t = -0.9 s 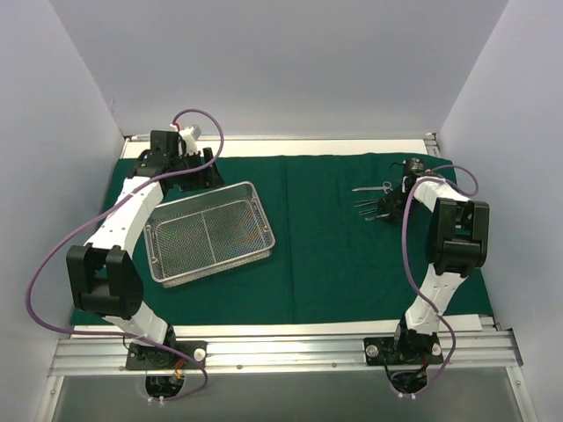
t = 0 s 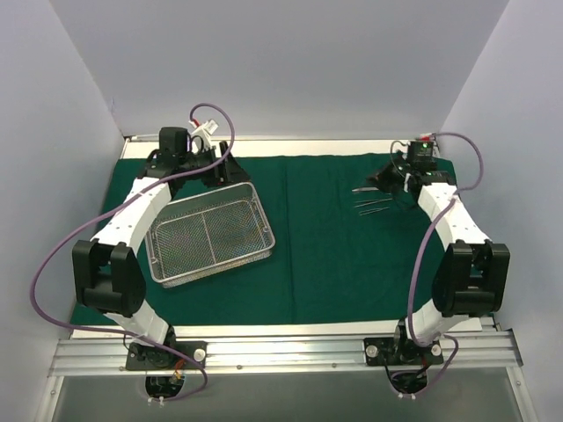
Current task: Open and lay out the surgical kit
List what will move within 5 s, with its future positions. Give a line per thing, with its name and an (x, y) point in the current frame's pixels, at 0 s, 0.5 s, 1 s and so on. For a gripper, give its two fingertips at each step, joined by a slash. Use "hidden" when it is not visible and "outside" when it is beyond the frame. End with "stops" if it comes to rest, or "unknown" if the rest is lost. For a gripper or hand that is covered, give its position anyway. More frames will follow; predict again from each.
steel tweezers: (369, 180) (287, 159) (271, 158) (268, 158) (268, 158) (264, 160) hidden hidden hidden hidden (283, 194)
left gripper: (250, 178)/(241, 181) (268, 178)/(262, 181) (271, 173)/(266, 176) (272, 173)/(267, 176) (271, 175)/(268, 177) (262, 174)/(258, 176) (264, 173)/(260, 175) (268, 172)/(263, 174) (271, 173)/(265, 175) (273, 173)/(266, 175) (258, 176)/(248, 178)
right gripper: (367, 178)/(368, 182) (286, 154)/(287, 157) (269, 153)/(270, 156) (267, 156)/(267, 158) (266, 155)/(267, 157) (266, 147)/(267, 150) (269, 152)/(273, 160) (271, 156)/(275, 165) (271, 164)/(274, 168) (272, 165)/(274, 169) (286, 182)/(288, 184)

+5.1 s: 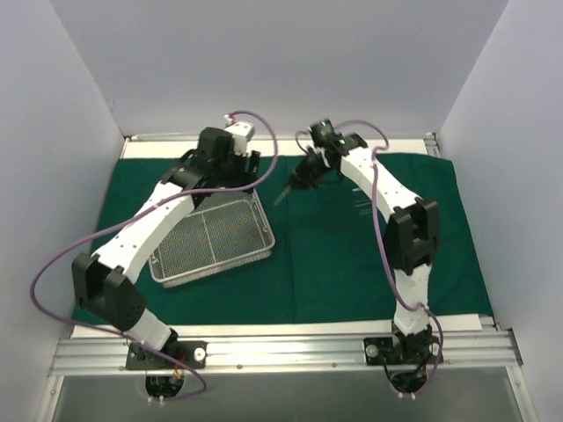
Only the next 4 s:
steel tweezers: (283, 194) (368, 206) (379, 217) stops
left gripper: (256, 177)/(245, 178) (223, 180)/(212, 182) (223, 181)/(213, 183) (224, 177)/(214, 179) (223, 177)/(213, 178) (223, 176)/(212, 178) (223, 176)/(213, 178) (225, 180)/(214, 182) (229, 183)/(218, 186)
right gripper: (288, 184)/(290, 186) (374, 202)/(376, 206) (385, 213)/(387, 217) (384, 215)/(385, 219) (382, 216)/(384, 220) (380, 217)/(382, 223) (380, 212)/(385, 222) (367, 195)/(381, 208) (336, 181)/(360, 192)

